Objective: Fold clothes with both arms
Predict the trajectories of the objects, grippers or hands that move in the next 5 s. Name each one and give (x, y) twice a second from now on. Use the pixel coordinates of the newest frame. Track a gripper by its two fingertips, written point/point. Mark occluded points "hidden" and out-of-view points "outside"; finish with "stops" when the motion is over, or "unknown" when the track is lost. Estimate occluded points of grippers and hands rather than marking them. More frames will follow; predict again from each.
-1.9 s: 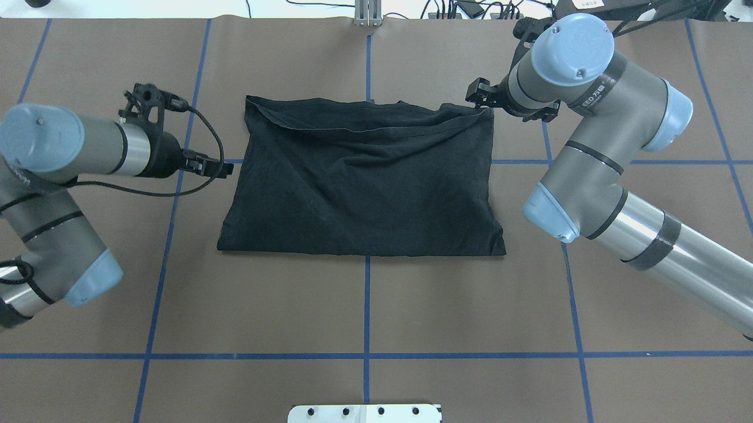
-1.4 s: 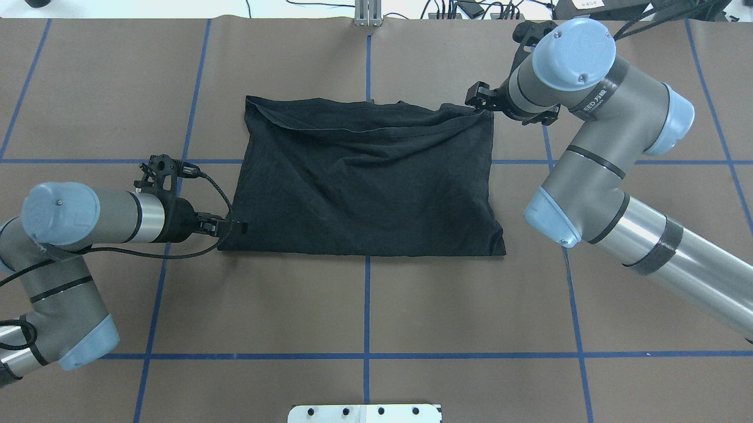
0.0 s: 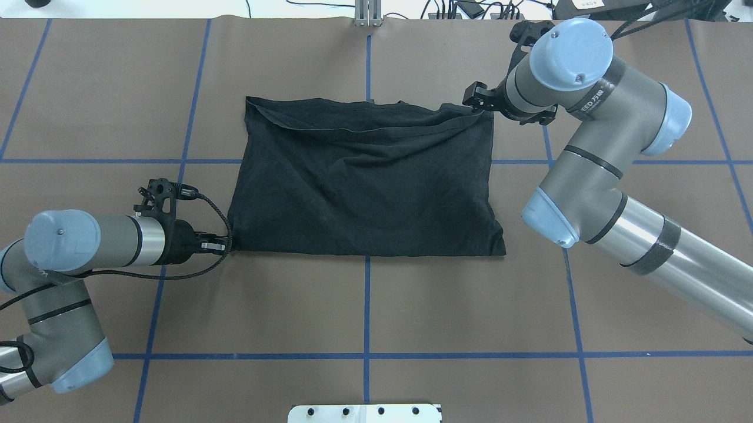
black garment: (366, 180) (366, 180) (331, 173) (293, 165) (285, 148) (279, 143) stops
robot's left gripper: (230, 241)/(238, 243) (229, 241)/(230, 241) (192, 196)/(192, 196) (149, 114)/(150, 114) (168, 65)/(169, 65) (162, 38)/(173, 44) (138, 44)/(173, 64) (134, 48)/(169, 68) stops
robot's right gripper: (475, 109)/(519, 120) (474, 109)/(518, 120) (473, 109)/(517, 120) (468, 112)/(512, 123) (465, 114)/(509, 125) (455, 116)/(499, 127) (396, 100)/(437, 115) (357, 94)/(393, 113) (351, 108)/(380, 126) (350, 122)/(376, 136) (352, 127)/(374, 139)

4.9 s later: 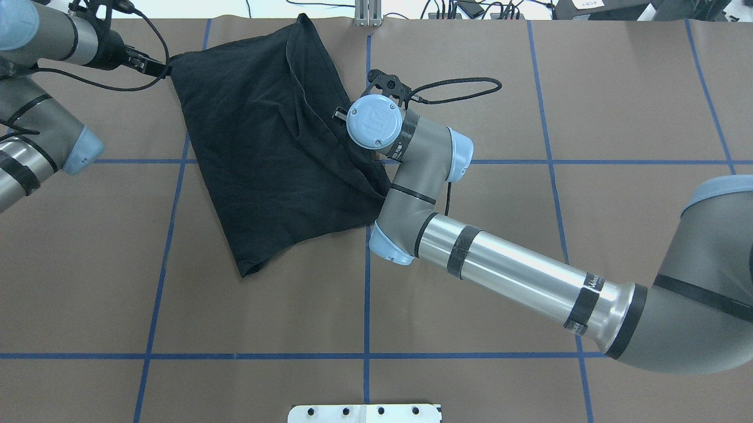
black garment: (279, 143) (279, 143) (279, 144) (283, 153) (303, 167) (322, 179) stops
robot's right gripper: (352, 127)/(375, 139) (359, 132)/(362, 133) (355, 135)/(357, 136) (343, 143)/(345, 144) (387, 174)/(389, 174) (406, 197)/(408, 198) (392, 189)/(419, 200) (368, 235)/(411, 249) (373, 253)/(396, 260) (380, 252)/(396, 256) (388, 254)/(389, 255)

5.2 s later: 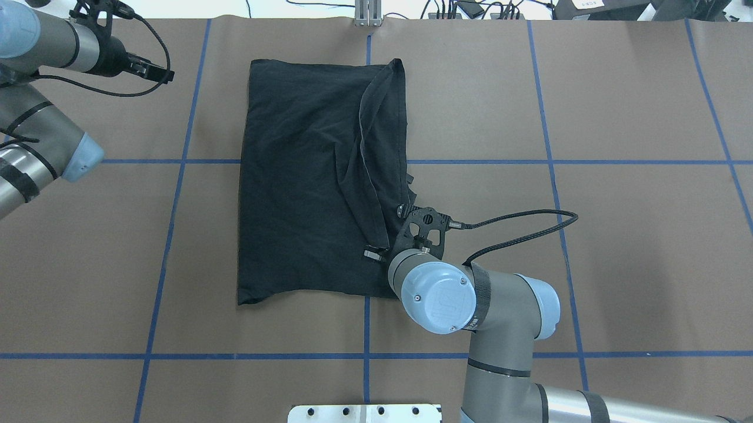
black garment: (325, 181) (327, 183) (340, 191) stops
robot's left gripper: (137, 60)/(172, 76) (137, 59)/(172, 75) (137, 60)/(172, 76) (138, 59)/(173, 75) (160, 64)/(195, 73) (217, 137)/(252, 137) (243, 232)/(281, 231) (252, 290)/(291, 288) (253, 300)/(290, 297) (259, 305)/(291, 303) (276, 304)/(287, 303)
robot's right gripper: (389, 253)/(389, 253) (407, 251)/(407, 251) (442, 263)/(442, 263) (437, 264)/(448, 266) (423, 222)/(465, 233) (431, 216)/(475, 226) (447, 216)/(491, 222) (457, 218)/(500, 224) stops

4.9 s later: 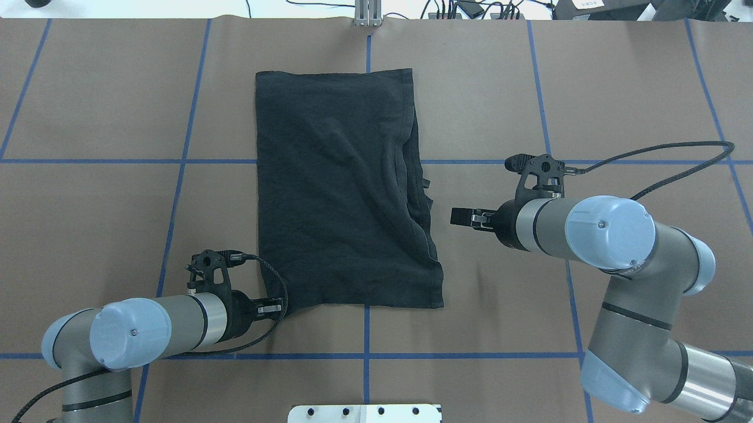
robot's right gripper: (456, 218)/(499, 224) (454, 217)/(496, 225) (424, 207)/(464, 226) (387, 223)/(424, 249) (380, 238)/(415, 263) (382, 244)/(416, 267) (382, 246)/(411, 267) (382, 251)/(391, 257) (386, 242)/(394, 247) (389, 239)/(427, 260) (391, 248)/(428, 268)

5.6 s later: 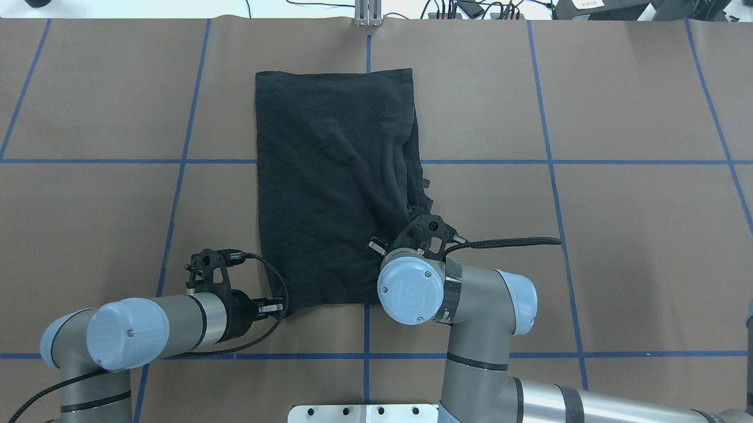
black garment: (342, 193) (342, 193) (343, 202) (357, 247) (370, 266) (372, 246) (372, 229) (372, 223) (372, 218) (371, 209) (372, 197)
robot's left gripper: (283, 303)/(284, 303) (283, 303)/(284, 303) (288, 304)/(289, 304) (281, 323)/(282, 323) (282, 342)/(283, 342) (314, 286)/(315, 286) (303, 218)/(304, 218) (307, 182)/(308, 182) (313, 165)/(314, 165) (312, 159)/(313, 159) (302, 148)/(303, 148)
robot's right gripper: (389, 250)/(410, 263) (392, 255)/(395, 256) (392, 251)/(395, 252) (409, 309)/(413, 310) (431, 329)/(434, 331) (439, 275)/(443, 277) (422, 227)/(425, 229) (420, 204)/(423, 205) (423, 190)/(426, 192) (409, 167)/(411, 169) (414, 155)/(416, 157)

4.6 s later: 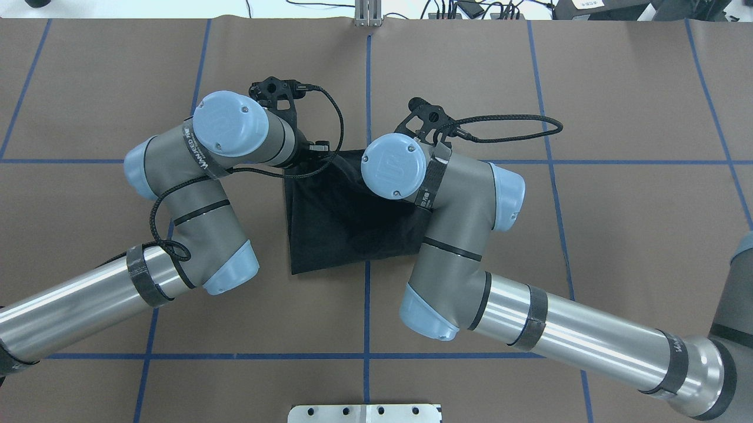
black garment: (371, 207) (372, 196) (372, 194) (372, 193) stops
robot's left gripper: (310, 157)/(311, 157) (302, 146)/(304, 146) (286, 132)/(322, 136) (262, 115)/(301, 125) (257, 114)/(296, 124) (256, 113)/(295, 123) (256, 113)/(295, 123) (240, 116)/(280, 127) (169, 100)/(212, 117) (24, 95)/(74, 113) outside
robot's right gripper: (409, 163)/(411, 164) (412, 149)/(416, 152) (379, 123)/(411, 142) (351, 168)/(390, 186) (367, 184)/(377, 188) (385, 141)/(385, 141) (390, 94)/(390, 94) (388, 86)/(407, 93) (444, 92)/(486, 99) (580, 118)/(629, 117) (742, 158)/outside

